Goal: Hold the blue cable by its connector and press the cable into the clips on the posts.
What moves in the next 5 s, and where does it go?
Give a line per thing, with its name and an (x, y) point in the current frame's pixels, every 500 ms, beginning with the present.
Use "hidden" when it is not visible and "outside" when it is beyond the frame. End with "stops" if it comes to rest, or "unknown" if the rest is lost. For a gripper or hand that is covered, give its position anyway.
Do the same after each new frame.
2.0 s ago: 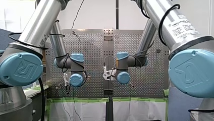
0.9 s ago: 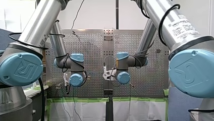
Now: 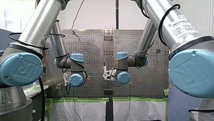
blue cable: (74, 94) (74, 94) (74, 94) (74, 94) (73, 95) (76, 97) (76, 96) (76, 93) (76, 88) (77, 84) (78, 79)
robot's left gripper: (84, 74) (84, 74) (84, 74) (84, 74) (84, 74) (87, 78) (87, 78) (88, 71) (84, 66) (80, 58) (73, 46)
robot's right gripper: (114, 72) (114, 72) (114, 72) (112, 73) (112, 82) (112, 83) (112, 83) (109, 76) (108, 61) (106, 46) (106, 34)

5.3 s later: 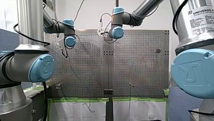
blue cable: (79, 76) (73, 76) (64, 74) (61, 74) (60, 73) (59, 72) (59, 71) stops
robot's left gripper: (70, 38) (67, 33) (68, 33) (68, 33) (67, 35) (65, 34) (64, 36) (64, 34) stops
robot's right gripper: (107, 34) (104, 35) (101, 32) (101, 33) (101, 32) (101, 33) (105, 34) (106, 37) (106, 33) (106, 33) (107, 35)

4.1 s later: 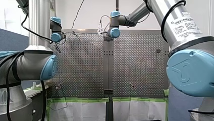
blue cable: (59, 70) (59, 70) (59, 70) (59, 70) (58, 70) (61, 72) (61, 73) (62, 73) stops
robot's left gripper: (63, 35) (64, 34) (63, 33) (64, 34) (63, 36) (66, 38) (68, 34) (70, 31) stops

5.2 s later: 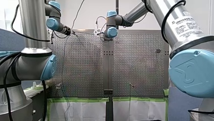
blue cable: (62, 74) (66, 76) (69, 77) (71, 78) (73, 80) (75, 81) (76, 82) stops
robot's left gripper: (70, 32) (72, 31) (72, 28) (75, 33) (80, 39) (84, 38) (87, 43) (90, 43) (92, 41) (95, 40) (98, 43)

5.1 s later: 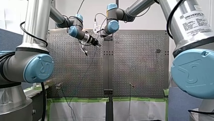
blue cable: (77, 82) (77, 82) (75, 82) (74, 82) (72, 81) (70, 78) (66, 75) (62, 73) (61, 73) stops
robot's left gripper: (99, 44) (99, 45) (96, 45) (93, 44) (89, 41) (83, 39) (77, 34) (70, 32) (69, 32) (68, 33) (67, 33)
robot's right gripper: (102, 34) (102, 34) (102, 34) (102, 34) (102, 34) (100, 34) (96, 33) (95, 29) (94, 28) (94, 31) (95, 31)

